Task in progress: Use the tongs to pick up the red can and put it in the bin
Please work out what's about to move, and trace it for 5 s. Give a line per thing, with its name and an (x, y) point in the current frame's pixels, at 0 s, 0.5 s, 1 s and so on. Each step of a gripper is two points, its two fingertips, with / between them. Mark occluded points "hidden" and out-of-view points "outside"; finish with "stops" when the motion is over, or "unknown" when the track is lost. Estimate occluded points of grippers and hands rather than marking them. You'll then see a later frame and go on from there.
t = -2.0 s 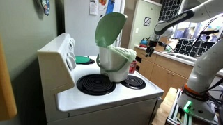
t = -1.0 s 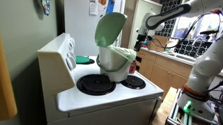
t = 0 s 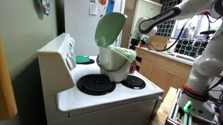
gripper: (131, 56)/(128, 57) (124, 59)/(122, 61) (123, 59)/(121, 61) (120, 61)/(117, 64) (119, 64)/(116, 66) (119, 65)/(117, 67) (121, 65)/(118, 66) (122, 66)/(120, 67) (122, 66)/(121, 67) (123, 66)/(122, 66) (124, 66)/(122, 66)

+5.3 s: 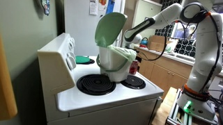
gripper: (125, 66)/(122, 66) (127, 67)/(123, 67) (128, 67)/(125, 67) (128, 66)/(125, 66) (128, 66)/(124, 65) (128, 66)/(125, 66) (129, 66)/(124, 65) (130, 67)/(124, 66) (128, 66)/(122, 65) (129, 61)/(123, 61) (134, 58)/(129, 58)

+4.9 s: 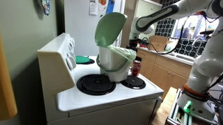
red soda can: (136, 68) (136, 68) (136, 68) (136, 68) (136, 68) (136, 68) (136, 68) (136, 68) (135, 67) (133, 65) (131, 65)
gripper: (133, 59)/(128, 59) (136, 58)/(132, 57) (138, 60)/(136, 60) (139, 62)/(138, 62) (137, 62)/(137, 63) (137, 62)/(137, 63) (136, 62)/(136, 62) (136, 62)/(136, 63) (136, 62)/(135, 63) (134, 60)/(133, 60) (131, 61)/(129, 61)

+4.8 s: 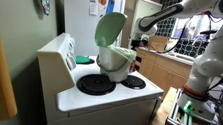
gripper: (132, 60)/(131, 61) (131, 61)/(129, 60) (133, 60)/(128, 59) (133, 59)/(128, 58) (132, 59)/(127, 57) (132, 64)/(126, 62) (130, 66)/(124, 64) (129, 67)/(122, 65) (129, 68)/(122, 66) (130, 69)/(123, 68) (129, 69)/(123, 68)

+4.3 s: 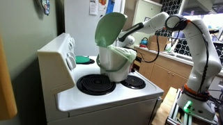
gripper: (130, 68)/(123, 67) (130, 69)/(123, 68) (128, 69)/(125, 68) (128, 68)/(126, 67) (129, 65)/(122, 64) (127, 67)/(119, 66) (127, 68)/(118, 67) (126, 69)/(118, 68) (124, 69)/(119, 68) (126, 68)/(120, 67) (127, 67)/(122, 66)

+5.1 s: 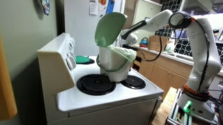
red soda can: (128, 65) (132, 59) (137, 54) (141, 48) (141, 42) (140, 41) (134, 37) (127, 39) (121, 39) (119, 39) (118, 39)
metal tongs: hidden hidden hidden (136, 54) (138, 49) (137, 48) (135, 44) (130, 42) (125, 41) (123, 41) (121, 40)
gripper: (127, 67)/(122, 66) (131, 63)/(126, 62) (137, 59)/(132, 58) (139, 57)/(133, 56) (142, 53)/(136, 52) (142, 52)/(136, 51) (139, 47)/(133, 48) (133, 46)/(127, 47) (127, 46)/(121, 46) (124, 44)/(118, 44) (122, 44)/(116, 44)

